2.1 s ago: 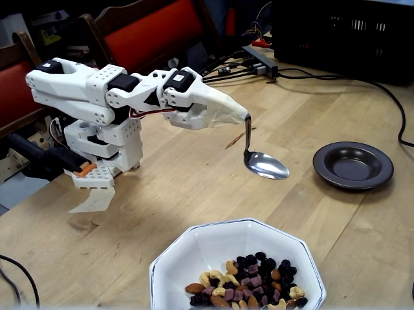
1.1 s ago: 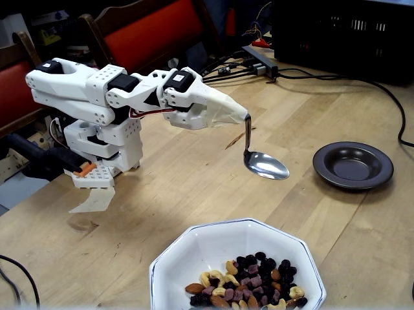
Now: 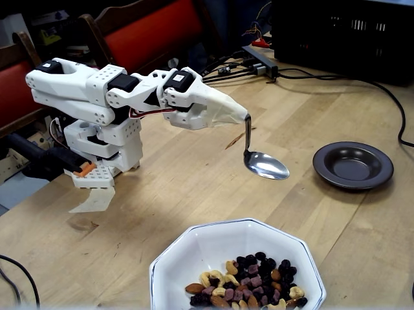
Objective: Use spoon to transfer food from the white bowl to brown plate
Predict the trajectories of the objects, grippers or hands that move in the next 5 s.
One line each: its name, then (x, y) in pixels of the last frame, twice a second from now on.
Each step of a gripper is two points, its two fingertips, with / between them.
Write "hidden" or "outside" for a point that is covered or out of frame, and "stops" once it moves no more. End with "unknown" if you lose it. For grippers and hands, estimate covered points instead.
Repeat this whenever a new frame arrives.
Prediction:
bent metal spoon: (259, 155) (259, 155) (259, 155) (258, 153) (257, 151) (257, 145) (261, 122) (280, 130) (292, 131) (240, 195) (205, 230)
white taped gripper: (247, 112)/(244, 120) (247, 112)/(244, 120) (247, 112)/(244, 120) (248, 110)/(245, 118) (249, 107)/(245, 116) (251, 99)/(247, 108) (256, 70)/(252, 79) (279, 75)/(274, 83) (283, 71)/(279, 80) (239, 135)/(233, 143) (210, 169)/(202, 178)

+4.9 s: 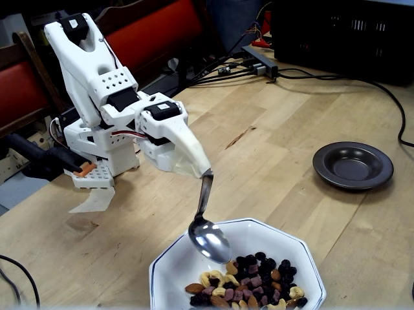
bent metal spoon: (206, 228) (199, 234) (188, 241) (184, 249) (191, 249) (196, 257) (206, 262) (219, 263) (200, 270) (191, 277) (192, 277)
white taped gripper: (210, 167)/(203, 176) (207, 175)/(200, 183) (204, 184)/(196, 191) (201, 196)/(193, 202) (203, 196)/(195, 203) (208, 205)/(200, 212) (219, 207)/(211, 214) (232, 200)/(223, 208) (224, 210)/(215, 216) (217, 222)/(208, 227) (220, 223)/(212, 228)

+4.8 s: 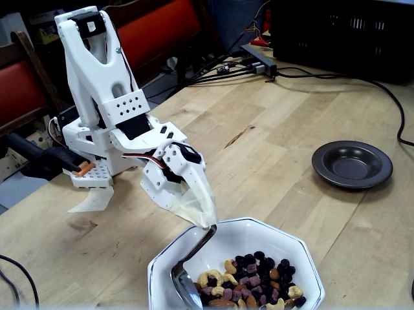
bent metal spoon: (187, 278) (200, 275) (213, 267) (213, 268) (215, 267) (217, 266) (219, 265) (223, 264) (229, 263) (245, 256) (265, 245)
portion of nuts and dried fruit: (237, 289) (237, 289) (241, 289) (241, 289) (242, 288) (244, 286) (245, 285) (247, 284) (250, 281) (263, 272) (281, 262)
white taped gripper: (216, 223)/(208, 228) (227, 223)/(219, 228) (241, 217)/(233, 223) (241, 218)/(233, 223) (242, 217)/(234, 223) (243, 216)/(236, 222) (245, 215)/(237, 221) (246, 214)/(238, 220) (245, 212)/(238, 219) (254, 204)/(247, 211) (270, 192)/(263, 200)

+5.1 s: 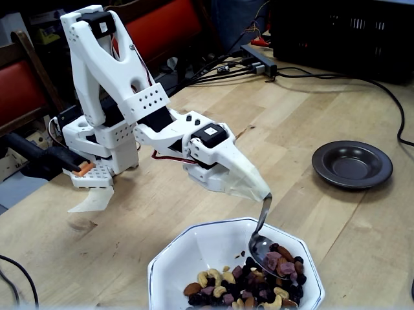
bent metal spoon: (266, 245) (274, 237) (283, 202) (283, 201) (289, 189) (304, 163) (319, 136) (326, 117) (325, 97) (324, 89) (332, 97)
portion of nuts and dried fruit: (282, 262) (289, 254) (300, 218) (297, 215) (302, 202) (316, 174) (331, 146) (336, 125) (334, 104) (333, 96) (341, 104)
white taped gripper: (270, 191)/(263, 200) (272, 184)/(265, 192) (268, 145)/(263, 156) (268, 143)/(262, 153) (274, 132)/(269, 143) (290, 110)/(286, 120) (306, 88)/(303, 97) (312, 72)/(310, 80) (312, 56)/(310, 64) (311, 50)/(310, 58) (322, 58)/(320, 65)

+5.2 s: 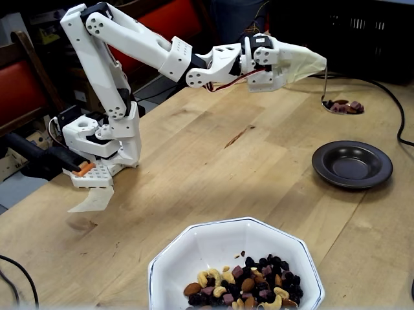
bent metal spoon: (336, 100) (338, 106) (340, 112) (345, 115) (350, 114) (353, 116) (355, 116) (358, 114) (347, 107) (337, 100) (324, 98)
portion of nuts and dried fruit: (344, 107) (346, 113) (348, 119) (353, 122) (359, 121) (363, 122) (362, 135) (350, 167) stops
white taped gripper: (326, 61)/(324, 68) (330, 67)/(328, 74) (334, 73)/(332, 80) (339, 75)/(337, 83) (343, 73)/(341, 81) (343, 74)/(342, 80) (344, 74)/(342, 80) (344, 74)/(342, 80) (334, 65)/(331, 72) (323, 56)/(321, 63) (311, 52)/(309, 60)

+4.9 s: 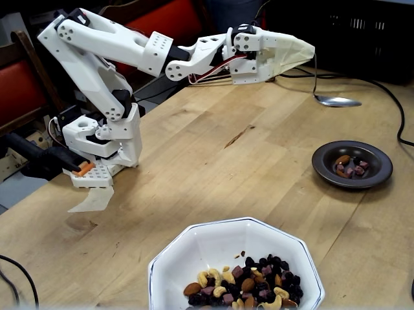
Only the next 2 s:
bent metal spoon: (329, 94) (302, 121) (277, 143) (265, 130) (261, 130)
white taped gripper: (314, 48)/(312, 56) (295, 72)/(292, 81) (270, 94)/(266, 103) (250, 82)/(246, 91) (245, 82)/(241, 92)

